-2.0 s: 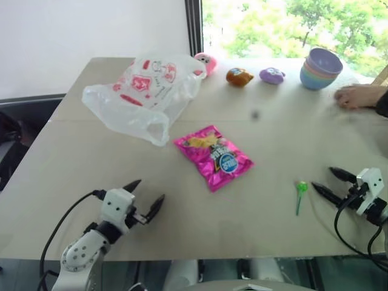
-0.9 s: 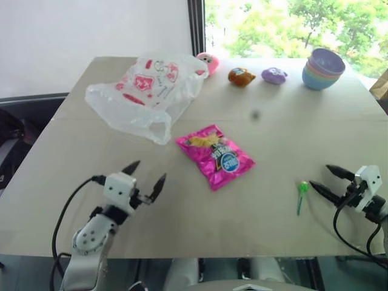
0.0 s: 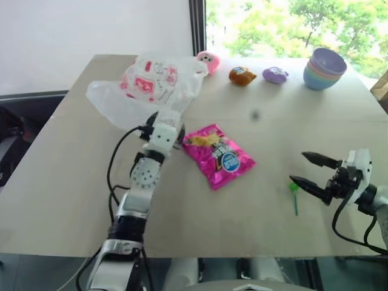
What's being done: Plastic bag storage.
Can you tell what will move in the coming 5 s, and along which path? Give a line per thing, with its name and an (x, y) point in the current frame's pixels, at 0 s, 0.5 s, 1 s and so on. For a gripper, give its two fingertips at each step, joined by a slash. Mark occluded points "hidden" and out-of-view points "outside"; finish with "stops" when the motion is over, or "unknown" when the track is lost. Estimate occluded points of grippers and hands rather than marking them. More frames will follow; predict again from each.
white plastic bag with red print: (149, 93) (148, 94) (146, 93) (146, 95) (146, 99) (146, 103) (146, 107) (145, 112) (143, 114) stops
pink snack packet: (215, 156) (215, 156) (215, 156) (214, 156) (213, 155) (212, 155) (209, 156) (207, 157) (203, 158) (200, 157) (197, 157)
green lollipop: (295, 196) (295, 196) (296, 196) (278, 177) (254, 155) (230, 132) (199, 134) (175, 133) (157, 128) (153, 128) (150, 128)
left gripper: (158, 112)/(184, 122) (147, 115)/(175, 125) (147, 120)/(150, 121) (141, 124)/(144, 125) (143, 130)/(146, 131) (144, 136)/(148, 136) (145, 141)/(148, 141) (148, 144)/(151, 144) (144, 144)/(147, 144) stops
right gripper: (289, 176)/(301, 153) (291, 175)/(304, 152) (293, 175)/(306, 155) (274, 173)/(284, 157) (253, 154)/(258, 145) (231, 136)/(232, 133) (198, 140)/(203, 132) (172, 140)/(182, 126) (162, 138)/(176, 118) (183, 147)/(194, 131) (203, 156)/(212, 145)

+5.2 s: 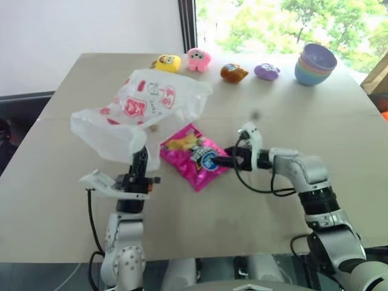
white plastic bag with red print: (141, 115) (141, 117) (142, 117) (144, 117) (144, 118) (144, 119) (146, 123) (151, 126) (180, 112) (249, 79) (232, 117)
pink snack packet: (195, 156) (186, 160) (186, 153) (198, 137) (201, 137) (203, 137) (198, 138) (176, 122) (187, 90) (261, 70) (242, 122)
green lollipop: (149, 129) (147, 130) (147, 130) hidden hidden hidden hidden hidden hidden (224, 126) (215, 141)
left gripper: (142, 146)/(145, 146) (149, 148)/(152, 148) (151, 149)/(154, 149) (153, 153)/(156, 154) (156, 153)/(159, 153) (158, 152)/(161, 152) (167, 156)/(170, 157) (186, 166)/(190, 167) (198, 166)/(201, 167) (196, 150)/(199, 151) (187, 134)/(190, 135)
right gripper: (211, 160)/(219, 150) (200, 170)/(207, 158) (201, 164)/(205, 158) (216, 148)/(217, 145) (221, 148)/(222, 145) (225, 148)/(226, 144) (219, 148)/(220, 144) (194, 136)/(196, 132) (202, 109)/(206, 105) (268, 79)/(276, 75) (263, 123)/(287, 111)

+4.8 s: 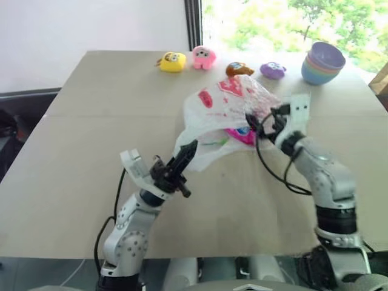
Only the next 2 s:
white plastic bag with red print: (230, 116) (233, 117) (233, 117) (235, 70) (233, 87)
pink snack packet: (242, 121) (243, 123) (244, 124) (246, 96) (244, 97)
green lollipop: (216, 143) (215, 140) (216, 139) hidden (206, 96)
left gripper: (195, 139)/(198, 141) (182, 132)/(185, 132) (180, 132)/(182, 133) (158, 30)/(162, 31) (157, 56)/(161, 57)
right gripper: (246, 114)/(270, 107) (277, 129)/(295, 118) (289, 133)/(293, 131) (319, 9)/(324, 7) (311, 82)/(315, 79)

